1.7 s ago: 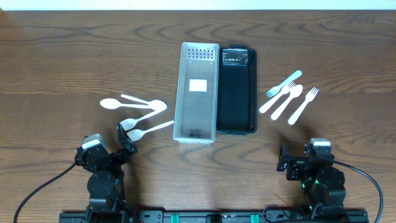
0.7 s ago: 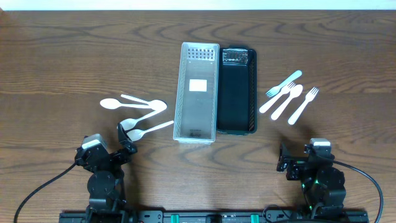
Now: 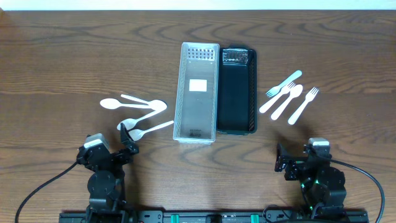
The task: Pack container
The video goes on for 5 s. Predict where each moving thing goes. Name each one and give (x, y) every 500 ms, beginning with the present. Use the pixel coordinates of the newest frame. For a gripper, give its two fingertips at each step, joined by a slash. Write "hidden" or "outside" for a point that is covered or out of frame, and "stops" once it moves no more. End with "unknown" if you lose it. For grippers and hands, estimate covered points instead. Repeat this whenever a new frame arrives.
white plastic fork: (303, 106) (303, 106) (303, 106) (303, 106) (305, 108) (307, 97) (256, 88) (230, 94) stops
thick-handled white plastic spoon: (287, 102) (287, 102) (287, 102) (287, 102) (287, 102) (287, 102) (287, 102) (287, 102) (287, 102) (289, 103) (293, 93)
robot's left gripper: (91, 135)/(122, 125) (97, 131)/(130, 124) (100, 101)/(134, 96) (105, 99)/(138, 95) stops
robot's right gripper: (279, 145)/(308, 145) (283, 129)/(314, 130) (282, 74)/(313, 80) (299, 93)/(321, 103) (302, 105)/(310, 110) (308, 102)/(309, 102) (247, 70)/(247, 70) (240, 77)/(258, 79) (289, 84)/(306, 92) (286, 96)/(296, 101) (296, 104)/(297, 104)

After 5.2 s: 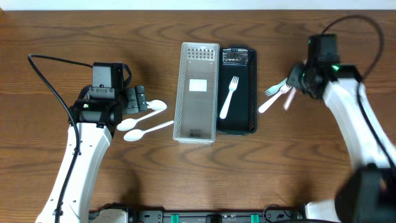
thick-handled white plastic spoon: (295, 85) (255, 98) (230, 105) stops
white plastic fork: (276, 97) (276, 97) (276, 97) (276, 97) (281, 102) (277, 87) (251, 88) (244, 102) stops
mint green plastic fork: (283, 83) (283, 83) (283, 83) (283, 83) (283, 83) (283, 83) (283, 83) (283, 83) (283, 83) (283, 84) (290, 87)
robot's right gripper: (296, 78)/(296, 78) (230, 86)/(234, 86) (267, 66)/(284, 72) (278, 91)/(292, 97) (282, 100)/(283, 101) (286, 86)/(287, 86) (239, 76)/(240, 76) (249, 70)/(267, 74) (279, 73)/(290, 84) (276, 73)/(284, 86) (288, 88)/(298, 99)

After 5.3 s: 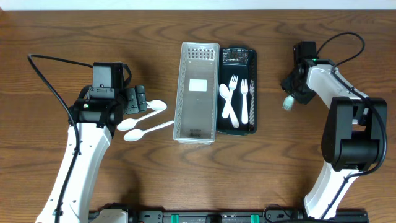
mint green plastic fork: (295, 89) (293, 85) (266, 65) (231, 93) stops
white plastic spoon: (147, 131) (147, 131) (147, 131) (147, 131) (147, 131) (147, 131) (147, 131) (147, 131) (147, 131) (146, 133) (152, 116)
robot's left gripper: (106, 99)/(138, 95) (106, 99)/(138, 95) (106, 99)/(138, 95) (106, 99)/(138, 95) (106, 99)/(138, 95) (120, 103)/(150, 99) (131, 117)/(158, 125) (140, 123)/(156, 135) (144, 129)/(154, 138) (148, 137)/(149, 137) (146, 115)/(146, 115)
robot's right gripper: (291, 91)/(299, 98) (295, 94)/(296, 95) (259, 67)/(260, 67) (228, 87)/(243, 87) (310, 53)/(335, 64) (327, 67)/(355, 86) stops

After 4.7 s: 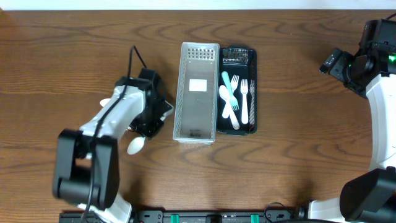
white plastic spoon: (146, 134) (156, 104) (193, 87) (196, 100) stops
white plastic spoon: (140, 119) (140, 119) hidden hidden hidden (140, 119) (141, 120) (148, 106) (177, 87) (201, 95) (204, 104)
white plastic spoon: hidden hidden hidden (145, 102) (145, 102) (145, 102) (143, 94) (142, 89) stops
robot's left gripper: (148, 136)/(148, 136) (155, 105)/(155, 105) (196, 85)/(197, 85) (181, 83)/(205, 90) (122, 98)/(145, 108) (129, 109)/(143, 120) (139, 120)/(140, 121) (136, 122)/(137, 122) (186, 72)/(187, 73) (188, 92)/(202, 94) (137, 80)/(168, 78)

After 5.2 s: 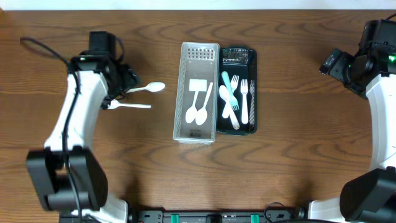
white plastic spoon: (125, 105) (125, 105) (125, 105) (127, 105) (160, 90) (185, 88) (192, 101) stops
white plastic spoon: (142, 89) (142, 89) (142, 89) (142, 89) hidden hidden hidden (142, 89) (142, 89) (143, 97) (145, 74)
robot's left gripper: (112, 97)/(134, 81) (115, 108)/(125, 89) (122, 113)/(129, 98) (126, 109)/(127, 108) (147, 80)/(147, 79) (200, 89)/(200, 89) (166, 68)/(193, 80) (124, 72)/(142, 85) (135, 86)/(146, 100) (140, 98)/(141, 98) (143, 78)/(144, 78)

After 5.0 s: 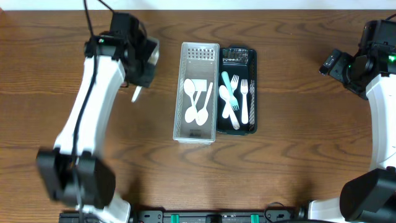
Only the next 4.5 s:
white plastic spoon: (145, 74) (194, 77) (202, 100) stops
robot's left gripper: (143, 78)/(144, 78) (192, 80)/(193, 80) (174, 75)/(202, 77) (129, 65)/(166, 66) (94, 72)/(138, 73) (53, 112)/(100, 105) (87, 143)/(123, 137) (87, 147)/(122, 139) stops

